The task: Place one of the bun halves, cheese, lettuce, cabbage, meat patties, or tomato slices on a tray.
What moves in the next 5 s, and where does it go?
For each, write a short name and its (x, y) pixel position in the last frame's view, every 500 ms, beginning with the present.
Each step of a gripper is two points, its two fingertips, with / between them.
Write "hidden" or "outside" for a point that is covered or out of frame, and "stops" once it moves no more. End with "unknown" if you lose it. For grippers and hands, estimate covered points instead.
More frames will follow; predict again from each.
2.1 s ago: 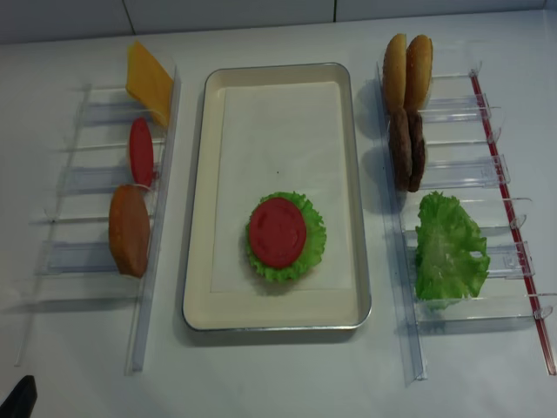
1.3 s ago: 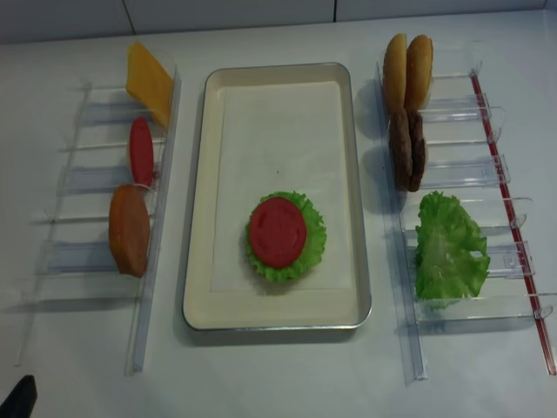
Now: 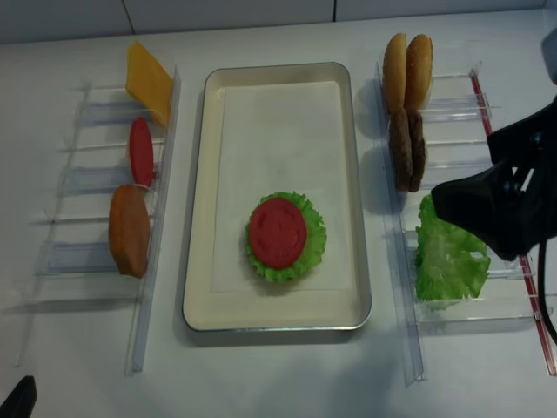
right gripper: (433, 192)/(437, 212) (424, 133)/(428, 153) (386, 134)/(391, 150) (360, 126)/(365, 139) (356, 118)/(362, 131) (356, 117)/(365, 129) (356, 117)/(368, 128) (359, 121)/(375, 130) (362, 124)/(383, 131) (364, 130)/(394, 135) (370, 137)/(410, 142)

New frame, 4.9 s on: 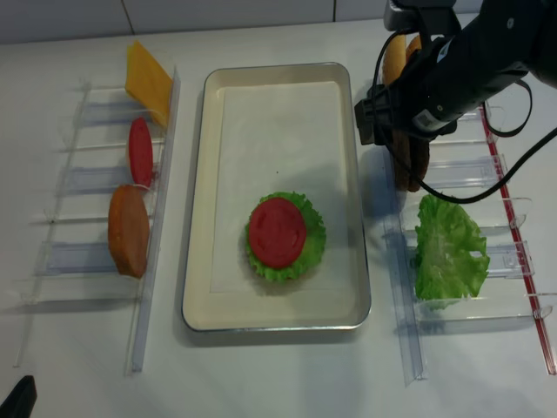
brown meat patty: (400, 149) (400, 149) (402, 146) (403, 143) (391, 147) (363, 159) (317, 188) (289, 189) (279, 213) (272, 222) (274, 225)
right gripper: (365, 138)/(409, 142) (385, 133)/(412, 144) (387, 131)/(410, 138) (390, 128)/(408, 133) (383, 129)/(397, 134) (364, 136)/(374, 142) (322, 164)/(330, 172) (295, 165)/(302, 173) (285, 187)/(292, 196) (280, 196)/(287, 205) (282, 200)/(289, 208)

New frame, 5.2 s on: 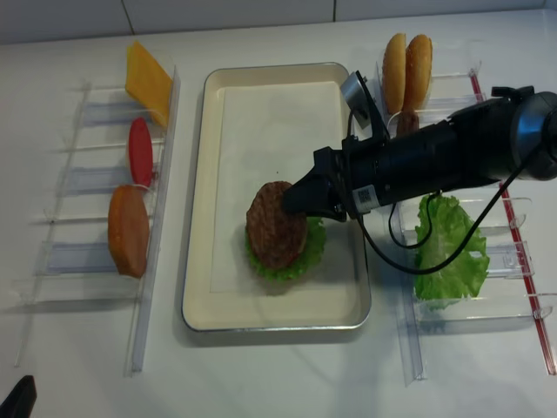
right gripper: (284, 200)/(291, 208) (283, 199)/(294, 212) (280, 192)/(306, 208) (300, 150)/(341, 176) (360, 112)/(395, 157) (439, 104)/(453, 146) outside outside outside outside outside

